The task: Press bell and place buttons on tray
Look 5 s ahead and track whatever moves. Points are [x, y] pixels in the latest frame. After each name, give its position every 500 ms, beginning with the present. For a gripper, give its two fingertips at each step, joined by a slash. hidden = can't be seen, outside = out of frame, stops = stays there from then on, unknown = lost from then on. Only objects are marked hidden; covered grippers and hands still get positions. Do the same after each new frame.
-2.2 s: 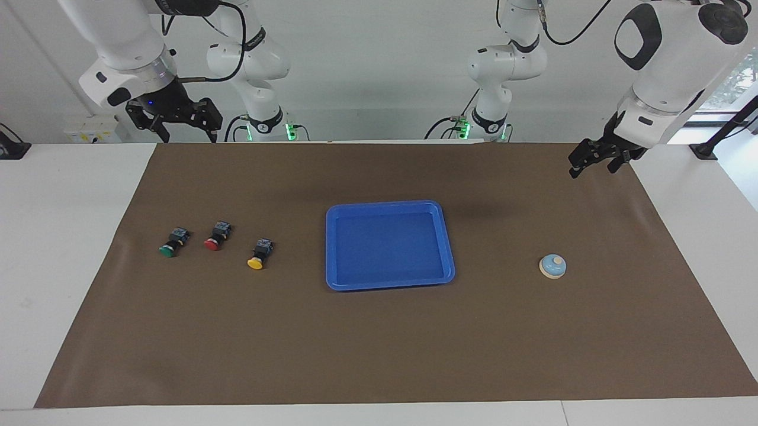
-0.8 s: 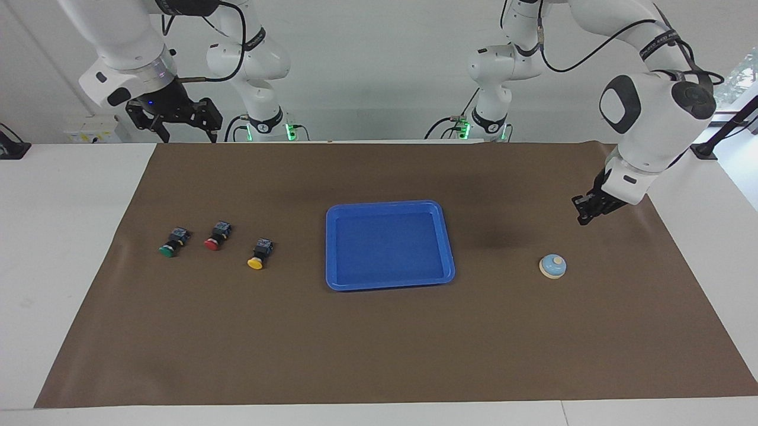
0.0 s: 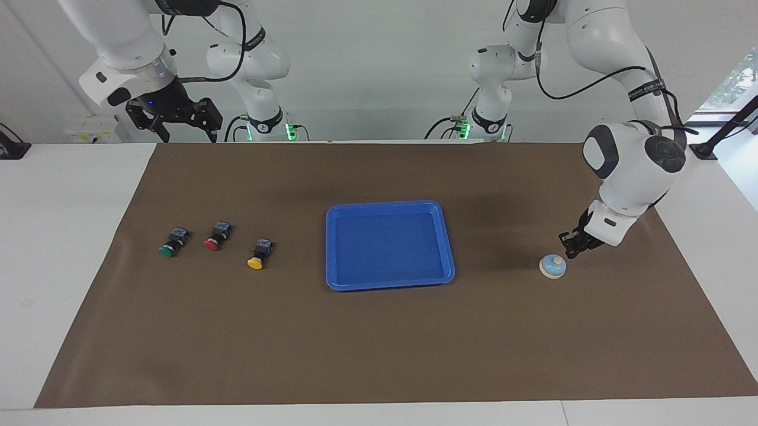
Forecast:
robot's left gripper: [574, 255]/[574, 254] [570, 258]/[571, 258] [564, 259]/[564, 259] [562, 264]/[562, 263] [581, 235]/[581, 235] [587, 177]/[604, 175] [580, 166]/[615, 161] [571, 169]/[606, 165] [573, 166]/[609, 162] stops
robot's right gripper: [168, 138]/[212, 138] [168, 138]/[212, 138] [168, 138]/[212, 138] [168, 138]/[212, 138] [168, 138]/[212, 138] [184, 167]/[225, 168] [222, 209]/[259, 213] [242, 237]/[275, 241] [247, 247]/[277, 252] [246, 252]/[275, 257] [255, 255]/[271, 258]

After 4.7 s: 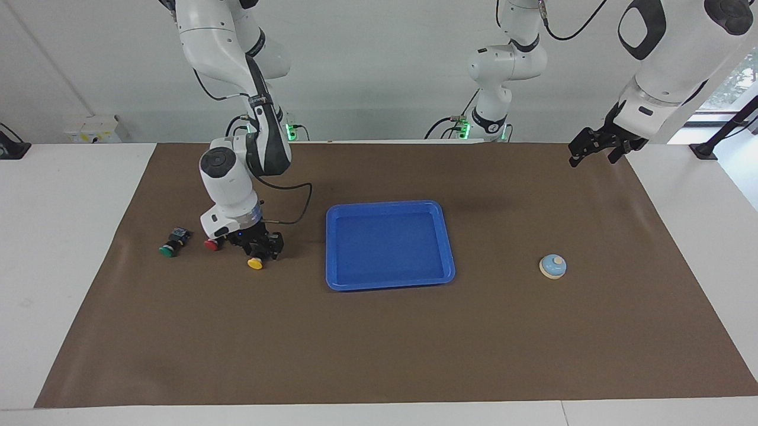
yellow push button: [259, 253] [262, 254] [287, 247] [334, 237] [346, 248] [355, 251] stops
robot's right gripper: [251, 254]/[273, 258] [257, 256]/[270, 258] [265, 250]/[280, 252] [327, 237]/[343, 237] [343, 252]/[358, 251] [348, 250]/[366, 250] [315, 240]/[349, 243] [230, 226]/[266, 232] [192, 225]/[224, 231] [201, 226]/[230, 231] [206, 228]/[234, 232]

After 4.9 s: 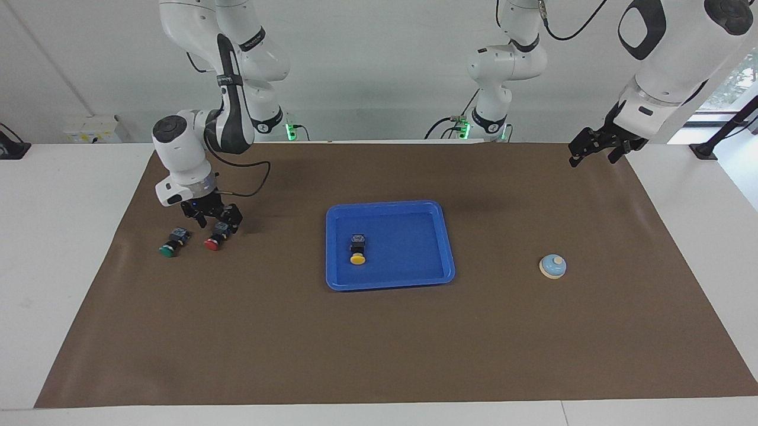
red push button: [218, 235] [215, 235] [214, 236] [264, 235] [324, 225] [369, 230] [384, 247] stops
robot's right gripper: [205, 227]/[234, 232] [209, 231]/[228, 234] [211, 234]/[223, 236] [255, 230]/[269, 232] [329, 219]/[344, 219] [367, 224]/[381, 223] [378, 245]/[392, 243] [370, 243]/[395, 242] [342, 229]/[377, 231] [249, 217]/[286, 224] [171, 225]/[207, 233]

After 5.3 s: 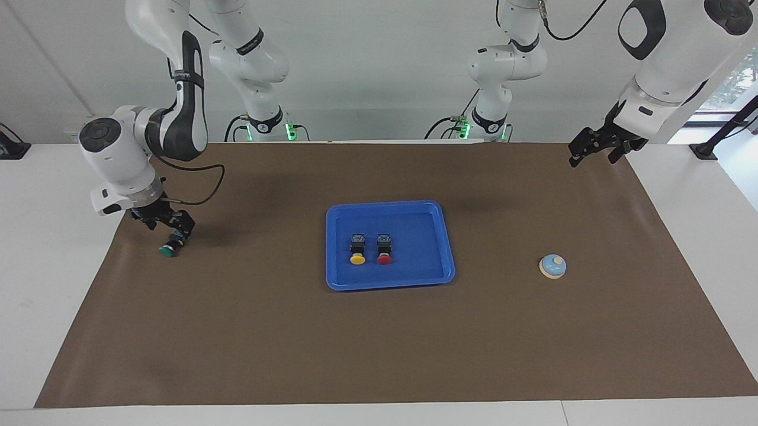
green push button: [174, 241] [174, 241] [174, 241] [172, 242] [185, 246] [252, 240] [350, 223] [399, 225] [414, 234] [411, 239] [410, 240]
robot's right gripper: [153, 228]/[186, 235] [155, 230]/[185, 238] [159, 234]/[186, 241] [169, 238]/[181, 241] [179, 241]/[193, 244] [251, 236]/[265, 239] [343, 217]/[358, 217] [399, 223]/[413, 222] [404, 236]/[418, 235] [403, 236]/[417, 235] [394, 224]/[426, 223]

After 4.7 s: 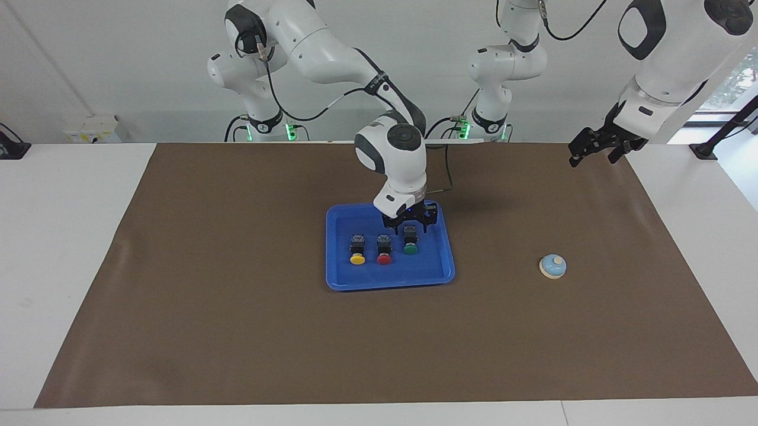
robot's left gripper: [577, 162]/[612, 158] [577, 162]/[612, 158] [577, 162]/[612, 158] [577, 162]/[612, 158] [577, 162]/[612, 158] [577, 162]/[612, 158] [587, 170]/[603, 168] [589, 218]/[589, 218] [574, 250]/[574, 250] [569, 254]/[570, 254] [563, 261]/[563, 261]
robot's right gripper: [399, 233]/[423, 231] [375, 222]/[409, 224] [279, 207]/[317, 210] [193, 194]/[235, 193] [168, 158]/[212, 156] [159, 155]/[203, 155] [155, 152]/[199, 153] [160, 152]/[204, 152] stops

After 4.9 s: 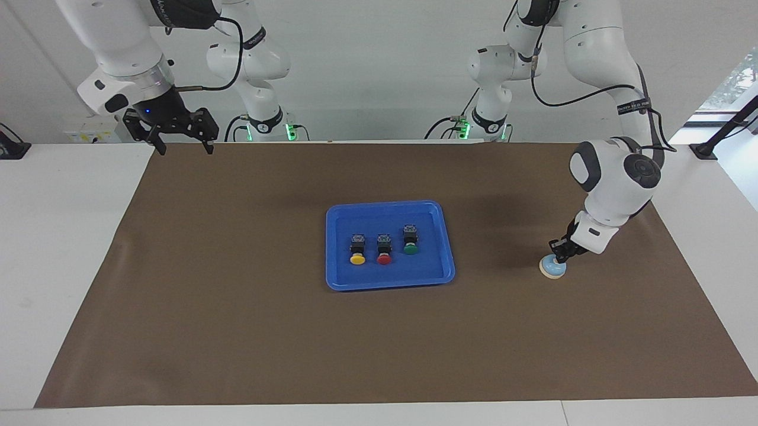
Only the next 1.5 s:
robot's left gripper: [564, 260]/[564, 260] [565, 260]/[566, 260] [589, 211]/[594, 210] [575, 175]/[608, 171]

